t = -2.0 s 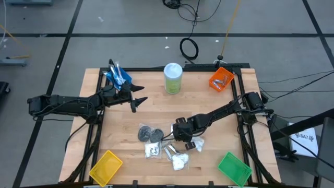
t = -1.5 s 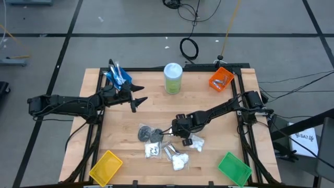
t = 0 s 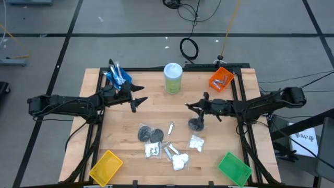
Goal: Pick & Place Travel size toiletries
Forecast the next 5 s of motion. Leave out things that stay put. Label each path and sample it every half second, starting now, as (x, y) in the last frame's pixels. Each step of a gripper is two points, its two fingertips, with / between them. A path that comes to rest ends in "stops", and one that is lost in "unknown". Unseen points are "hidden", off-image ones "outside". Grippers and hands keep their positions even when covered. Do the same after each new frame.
small cream toiletry tube: (187, 104) (190, 96) (194, 87) (207, 75) hidden hidden hidden hidden (222, 81) stops
robot's right gripper: (188, 107)/(189, 105) (192, 98)/(192, 97) (194, 90)/(196, 88) (206, 78)/(208, 77) (219, 76)/(221, 76) (220, 79)/(222, 79) (219, 79)/(224, 79) (194, 87)/(197, 84) (182, 119)/(182, 112) (170, 132)/(168, 125) (173, 132)/(171, 125)

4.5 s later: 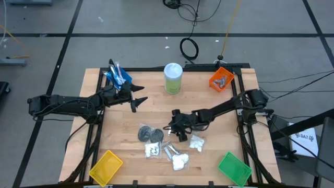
robot's right gripper: (170, 132)/(168, 125) (173, 132)/(171, 125) (178, 130)/(177, 124) (178, 127)/(178, 122) (177, 126)/(177, 122) stops

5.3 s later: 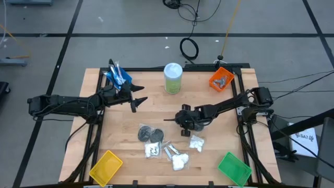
robot's right gripper: (177, 123)/(177, 121) (185, 114)/(185, 113) (196, 99)/(197, 98) (209, 83)/(210, 83) (219, 78)/(220, 77) (220, 77)/(222, 77) (206, 80)/(210, 79) (188, 113)/(186, 108) (173, 140)/(173, 131) (166, 150)/(165, 141) (167, 149)/(166, 141)

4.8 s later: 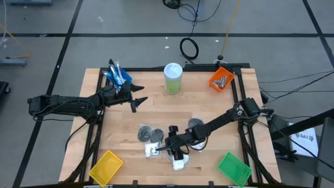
small white toiletry tube: hidden hidden (177, 148) hidden hidden hidden hidden hidden (184, 132) stops
robot's right gripper: (167, 150)/(166, 142) (169, 142)/(169, 134) (174, 135)/(174, 126) (175, 153)/(173, 145) (172, 130)/(173, 122) (182, 130)/(181, 122) (186, 130)/(184, 123) (187, 131)/(186, 123) (187, 132)/(185, 124) (185, 133)/(184, 127) (183, 133)/(182, 127)

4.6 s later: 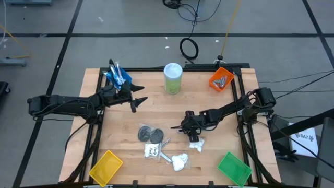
small white toiletry tube: (182, 132) (182, 132) (181, 132) (181, 132) (181, 132) (183, 131) hidden (190, 112) (202, 87) hidden hidden
robot's right gripper: (184, 133)/(183, 127) (183, 133)/(182, 128) (182, 134)/(181, 129) (182, 133)/(182, 129) (181, 132)/(181, 131) (182, 132)/(181, 130) (184, 128)/(184, 127) (190, 114)/(191, 112) (203, 91)/(205, 90) (217, 78)/(218, 78) (220, 76)/(223, 75)

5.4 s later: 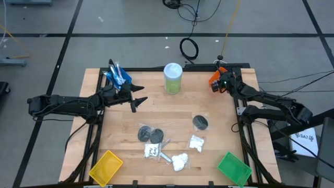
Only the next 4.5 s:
robot's left gripper: (145, 88)/(148, 97) (145, 88)/(148, 97) (145, 88)/(148, 97) (145, 88)/(148, 95) (149, 105)/(148, 112) (160, 132)/(161, 143) (165, 140)/(165, 151) (161, 138)/(163, 145) (162, 138)/(162, 140) (172, 134)/(172, 134)
robot's right gripper: (219, 78)/(223, 76) (212, 79)/(215, 78) (194, 100)/(194, 97) (191, 111)/(191, 107) (199, 108)/(199, 104) stops

